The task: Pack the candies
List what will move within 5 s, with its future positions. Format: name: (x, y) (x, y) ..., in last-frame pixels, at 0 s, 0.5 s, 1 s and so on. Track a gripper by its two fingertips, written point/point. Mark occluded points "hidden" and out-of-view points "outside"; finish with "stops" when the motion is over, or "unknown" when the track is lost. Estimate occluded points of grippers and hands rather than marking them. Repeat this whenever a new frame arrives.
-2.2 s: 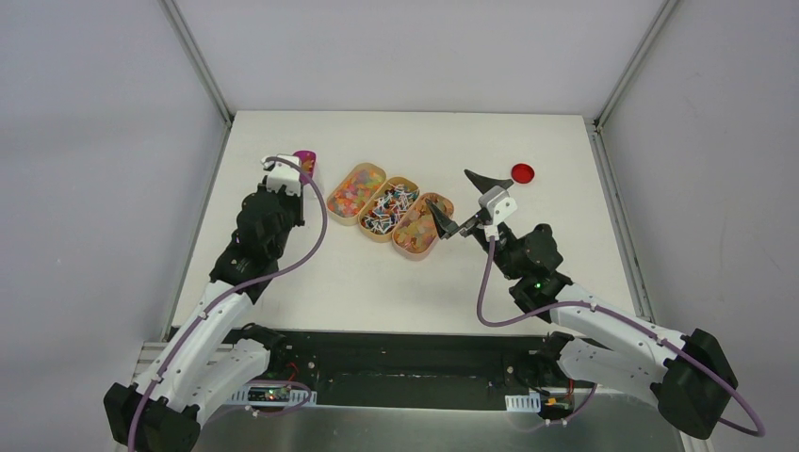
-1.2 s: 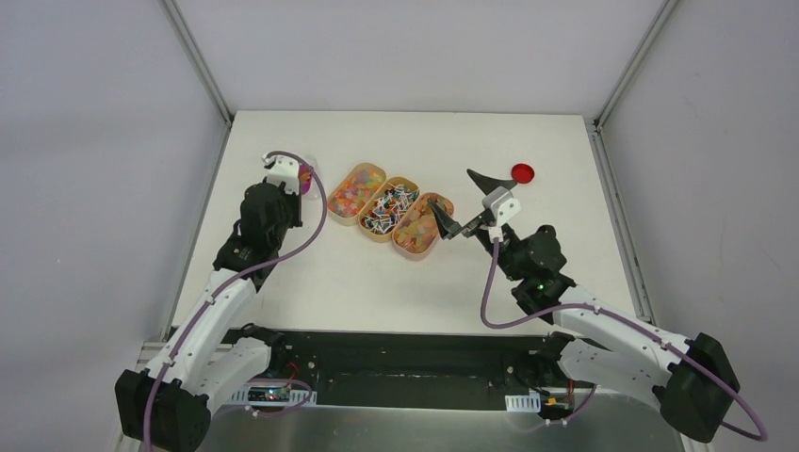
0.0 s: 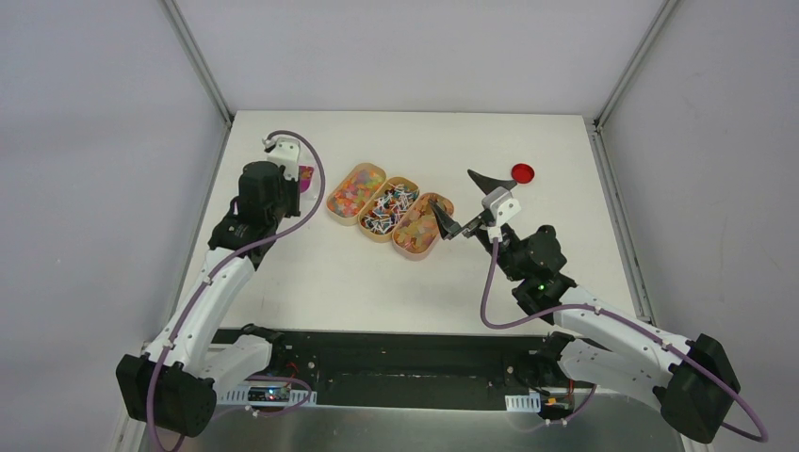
magenta scoop: (300, 182) (300, 179) (299, 177) (298, 175) (297, 173) (296, 171) (296, 175) (299, 166) (311, 156) (328, 164) (344, 184)
robot's left gripper: (286, 189)/(294, 190) (286, 183)/(294, 184) (287, 180)/(295, 181) (287, 176)/(295, 177) (286, 172)/(294, 174) (285, 164)/(293, 166) (286, 169)/(294, 172) (285, 163)/(293, 165) (290, 149)/(298, 151) (311, 180)/(318, 182) (321, 192)/(328, 194)
robot's right gripper: (429, 198)/(466, 170) (429, 198)/(467, 171) (429, 199)/(466, 171) (430, 198)/(467, 171) (430, 199)/(467, 171) (429, 201)/(465, 173) (429, 204)/(465, 176) (429, 205)/(464, 177) (433, 206)/(468, 179) (434, 207)/(470, 185) (436, 207)/(472, 192)

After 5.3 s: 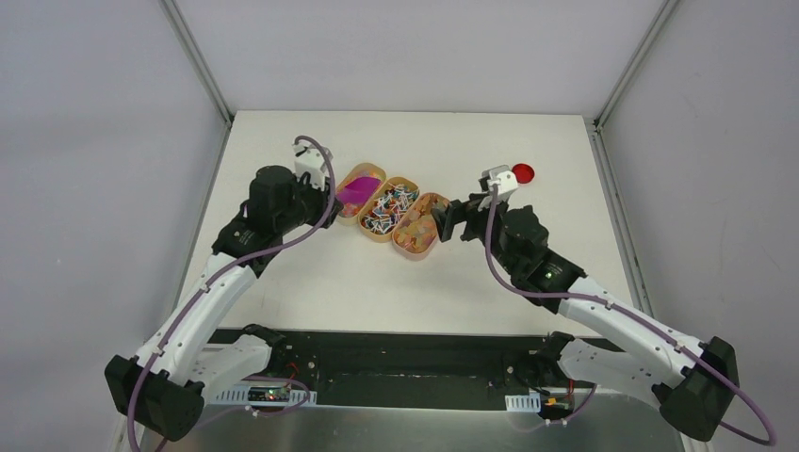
magenta scoop: (352, 195) (373, 200) (394, 224) (407, 226) (402, 222) (395, 227) (401, 229) (408, 226) stops
robot's left gripper: (335, 199)/(341, 202) (360, 196)/(367, 200) (385, 218)/(391, 223) (394, 222)/(399, 226) (391, 217)/(397, 221) (384, 220)/(390, 225) (392, 219)/(398, 224) (397, 220)/(402, 225) (391, 229)/(397, 234) stops
robot's right gripper: (432, 208)/(468, 195) (433, 207)/(470, 195) (450, 207)/(487, 199) (462, 210)/(498, 203) (465, 212)/(501, 205) (464, 214)/(500, 206) (463, 215)/(499, 207) (463, 215)/(499, 207) (464, 214)/(500, 206) (461, 215)/(494, 209) (460, 205)/(472, 205)

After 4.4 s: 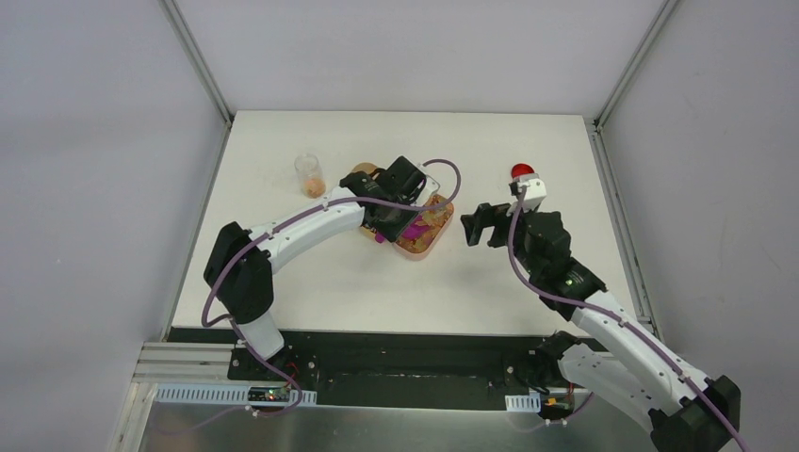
robot's right gripper: (463, 215)/(498, 208) (461, 209)/(476, 208) (458, 190)/(466, 191) (447, 192)/(452, 192) stops

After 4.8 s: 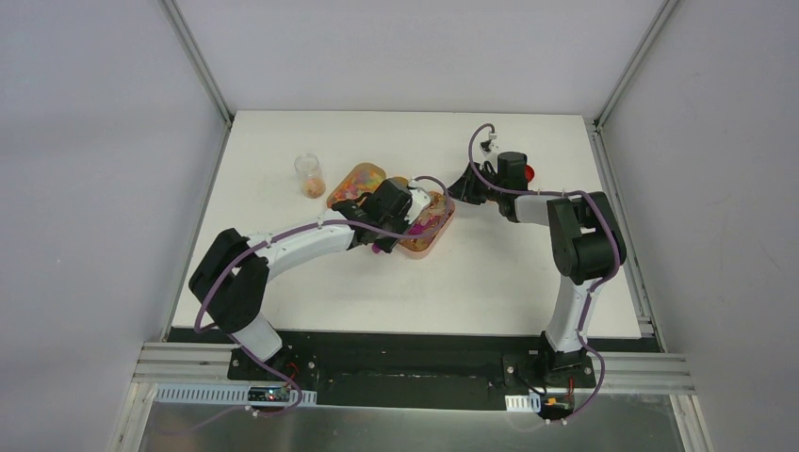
magenta scoop: (411, 231) (409, 232) (408, 234) (405, 211) (402, 189) (401, 179) (406, 190) (408, 192) (408, 192) (404, 188) (396, 184)
robot's left gripper: (388, 235)/(393, 240) (386, 239)/(391, 244) (385, 241)/(390, 246) (381, 242)/(387, 247) (377, 223)/(383, 228) (368, 213)/(375, 217) (375, 219)/(381, 224) (375, 224)/(380, 229) (373, 222)/(379, 227) (371, 217)/(377, 222) (367, 213)/(373, 218)
robot's right gripper: (444, 191)/(448, 192) (444, 193)/(448, 194) (443, 188)/(447, 189) (442, 184)/(447, 185) (443, 168)/(460, 171) (448, 169)/(467, 167) (409, 228)/(422, 189) (390, 227)/(395, 193) (383, 224)/(386, 198) (381, 216)/(385, 194) (381, 215)/(385, 193)

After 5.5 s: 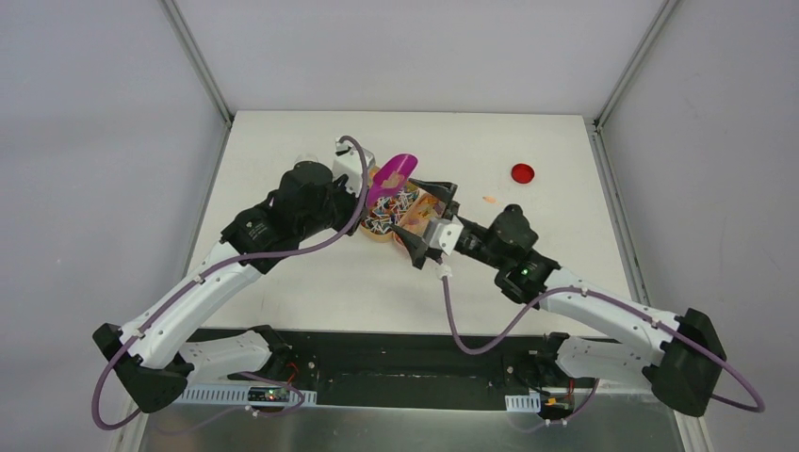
magenta scoop: (388, 180) (345, 167) (318, 161) (304, 164) (300, 167) (296, 171) stops
pink candy: (392, 181) (347, 168) (319, 162) (305, 163) stops
pale peach candy: (392, 181) (347, 168) (319, 162) (305, 163) stops
robot's left gripper: (360, 202)/(367, 207) (319, 186)/(326, 189) (287, 177)/(295, 181) (275, 178)/(283, 182) (274, 181)/(281, 185) (273, 183)/(281, 186) (275, 184)/(282, 187) (277, 183)/(284, 186) stops
robot's right gripper: (390, 223)/(408, 181) (422, 240)/(448, 198) (426, 248)/(452, 206) (428, 251)/(453, 208) (429, 253)/(454, 209) (429, 253)/(454, 209) (429, 253)/(454, 209) (428, 254)/(452, 210) (426, 254)/(449, 211) (424, 255)/(446, 211) (420, 256)/(442, 213)

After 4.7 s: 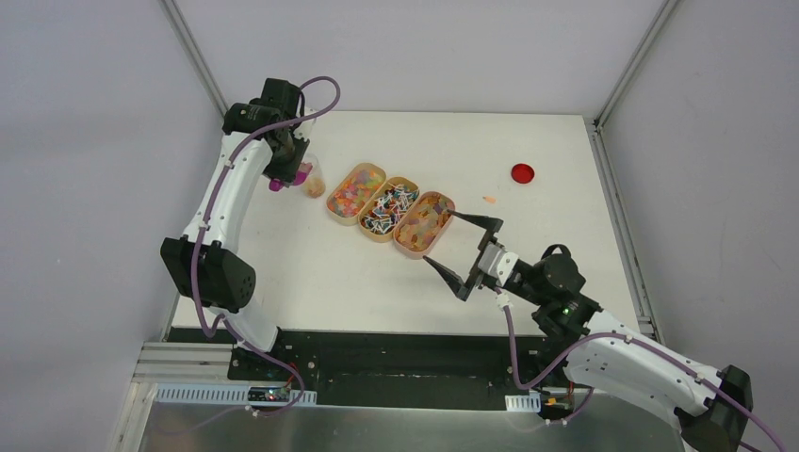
pink candy: (305, 167) (306, 166) (323, 170) (342, 144) (354, 119) stops
pale peach candy: (305, 167) (306, 166) (314, 160) (340, 147) (360, 127) (367, 117) stops
robot's right gripper: (423, 255)/(446, 211) (418, 257)/(438, 214) (405, 257)/(423, 215) (391, 248)/(408, 205) (390, 249)/(406, 207) (389, 250)/(405, 208) (387, 253)/(403, 210) (377, 246)/(392, 205) (327, 208)/(336, 173) (297, 198)/(302, 170) (288, 189)/(292, 168)

